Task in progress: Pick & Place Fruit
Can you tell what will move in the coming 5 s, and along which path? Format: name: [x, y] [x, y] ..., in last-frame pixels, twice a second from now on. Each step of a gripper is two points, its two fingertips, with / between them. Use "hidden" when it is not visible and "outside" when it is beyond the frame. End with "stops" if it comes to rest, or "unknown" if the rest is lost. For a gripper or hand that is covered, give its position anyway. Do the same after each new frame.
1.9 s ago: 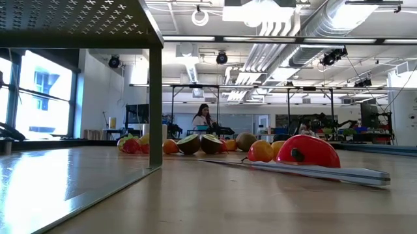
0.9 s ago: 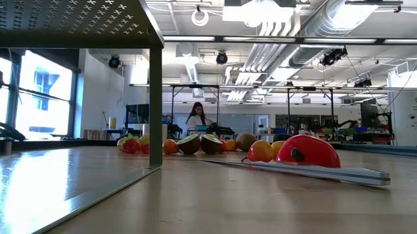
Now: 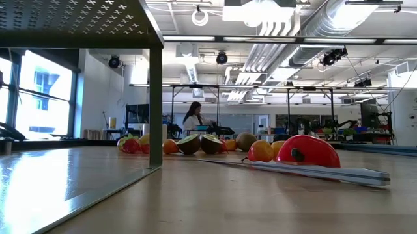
robot's right gripper: outside outside/[278, 2] outside [266, 19]/[266, 20] [250, 28]/[250, 28] [247, 23]/[248, 24] [248, 23]/[248, 24] [248, 23]/[248, 24] [248, 23]/[248, 24] [250, 27]/[250, 27] [269, 52]/[269, 53]

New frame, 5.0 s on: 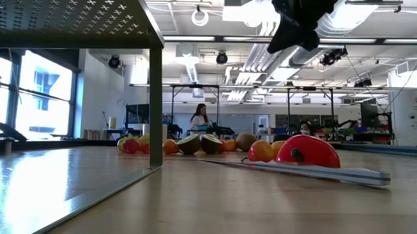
robot's right gripper: [269, 52]/[269, 53] [274, 56]/[274, 57] [273, 59]/[274, 60] [274, 63]/[274, 64] [267, 58]/[268, 58] [267, 58]/[268, 58] [286, 72]/[287, 72] [293, 76]/[294, 76] [294, 93]/[306, 97] [296, 122]/[310, 123] [296, 138]/[306, 137]

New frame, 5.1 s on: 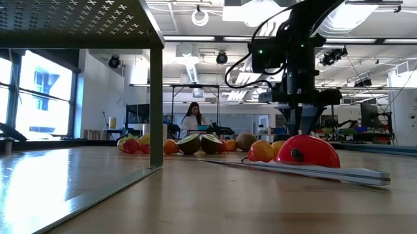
robot's right gripper: [296, 138]/[306, 138] [296, 139]/[305, 138] [296, 139]/[305, 138] [298, 143]/[306, 142] [300, 143]/[308, 141] [302, 142]/[306, 142] [304, 142]/[304, 142] [304, 142]/[304, 142] [303, 142]/[303, 142] [302, 142]/[303, 142] [297, 141]/[297, 141]

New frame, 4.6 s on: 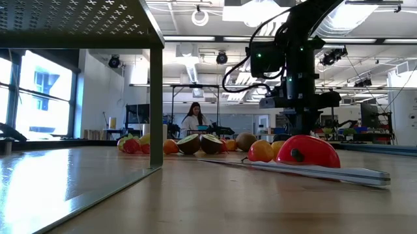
red strawberry: hidden hidden [273, 103] [238, 51] [229, 32] hidden hidden hidden hidden hidden hidden
robot's right gripper: [302, 142]/[303, 142] [294, 138]/[295, 138] [265, 100]/[265, 100] [237, 44]/[238, 45] [231, 23]/[231, 23] outside outside outside outside outside outside

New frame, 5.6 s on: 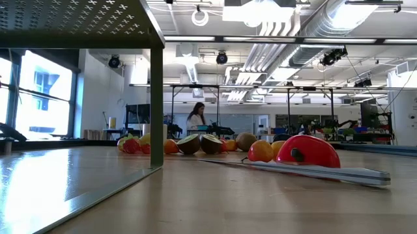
robot's right gripper: outside outside outside outside outside outside outside outside outside outside/[239, 6] outside/[235, 10]

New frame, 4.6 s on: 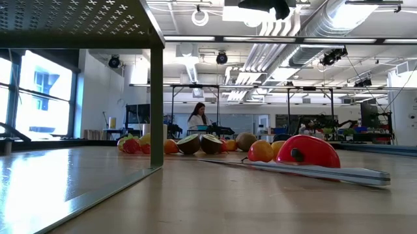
robot's right gripper: outside/[238, 5] outside/[232, 12] [217, 8]/[223, 23] [217, 12]/[224, 25] [217, 11]/[223, 24] [222, 0]/[228, 14] outside outside [260, 23]/[266, 35] [279, 66]/[292, 72] [303, 105]/[319, 105]

